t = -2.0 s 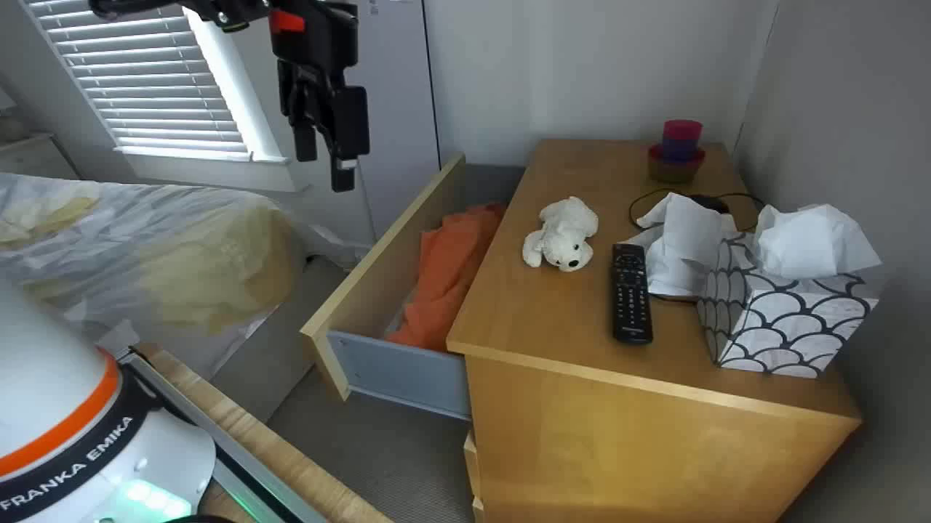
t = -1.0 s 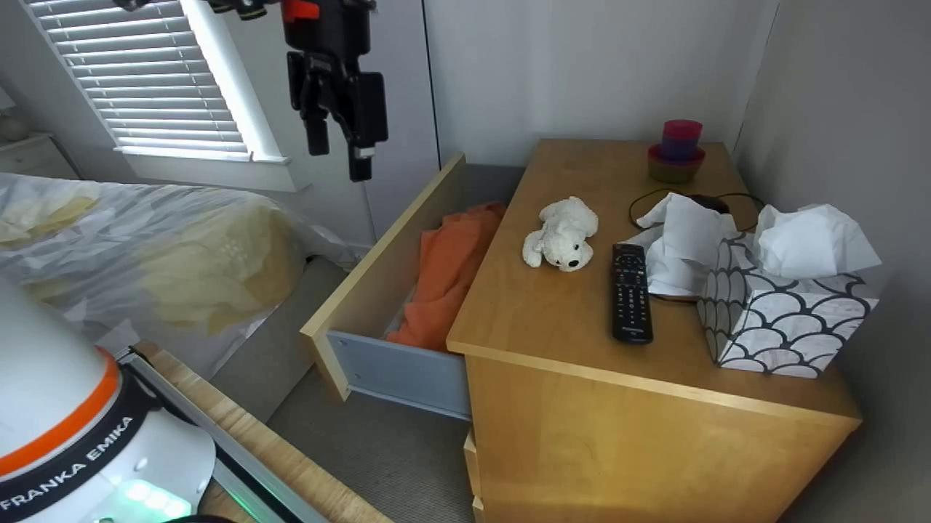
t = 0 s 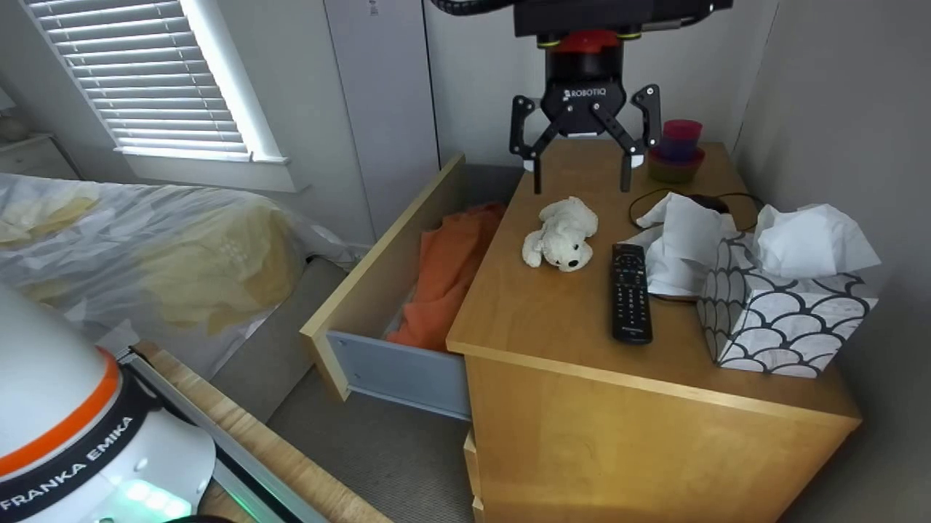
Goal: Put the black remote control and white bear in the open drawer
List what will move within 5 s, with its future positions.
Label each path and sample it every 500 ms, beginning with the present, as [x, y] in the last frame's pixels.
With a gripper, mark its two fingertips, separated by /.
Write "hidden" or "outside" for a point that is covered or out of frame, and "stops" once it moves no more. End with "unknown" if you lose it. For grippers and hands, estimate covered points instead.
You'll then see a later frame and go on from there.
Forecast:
black remote control: [630, 293] [630, 293] [630, 293] [630, 293] [630, 293] [630, 291] [630, 285] [585, 258] [483, 226] [421, 218] [416, 218]
gripper: [622, 191]/[543, 194] [630, 198]/[553, 201] [635, 251]/[566, 251] [657, 288]/[592, 286] [657, 300]/[595, 296] [648, 302]/[603, 299] [650, 297]/[615, 296] [609, 271]/[573, 269] [493, 223]/[458, 216] [429, 223]/[396, 213] [431, 222]/[399, 213]

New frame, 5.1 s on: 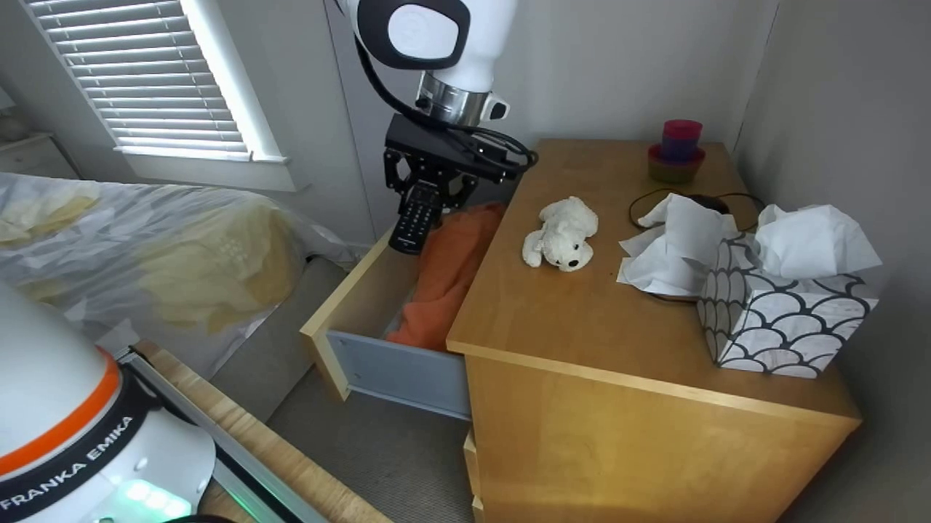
black remote control: [417, 218] [422, 239] [429, 261] [433, 284] [441, 305] stops
gripper: [433, 222]/[402, 213] [437, 242]/[411, 235] [444, 264]/[422, 256] [443, 281]/[421, 276] [451, 276]/[417, 269] [459, 232]/[419, 232] [476, 198]/[428, 205] [533, 173]/[482, 182] [561, 186]/[508, 189] [576, 201]/[526, 204] [588, 215]/[539, 214]

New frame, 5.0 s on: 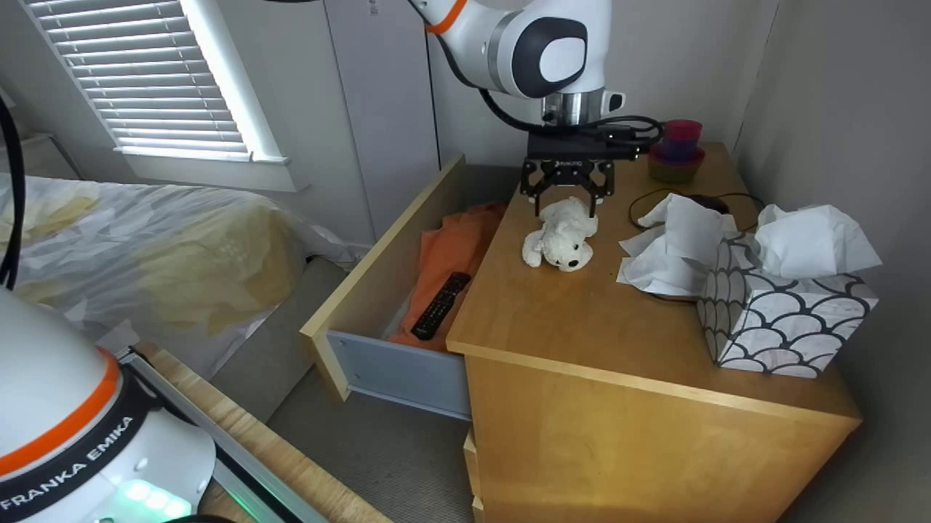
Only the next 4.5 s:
white plush bear: [561, 235] [560, 236] [538, 220] [504, 194] [459, 187] [448, 206] [448, 220] [452, 241] stops
gripper: [588, 215]/[539, 214] [584, 228]/[546, 226] [561, 225]/[550, 224] [509, 184]/[503, 184] [460, 172]/[454, 172] [451, 195]/[446, 194] [455, 209]/[445, 208] [461, 202]/[431, 200] [470, 194]/[429, 194] [470, 179]/[423, 181]

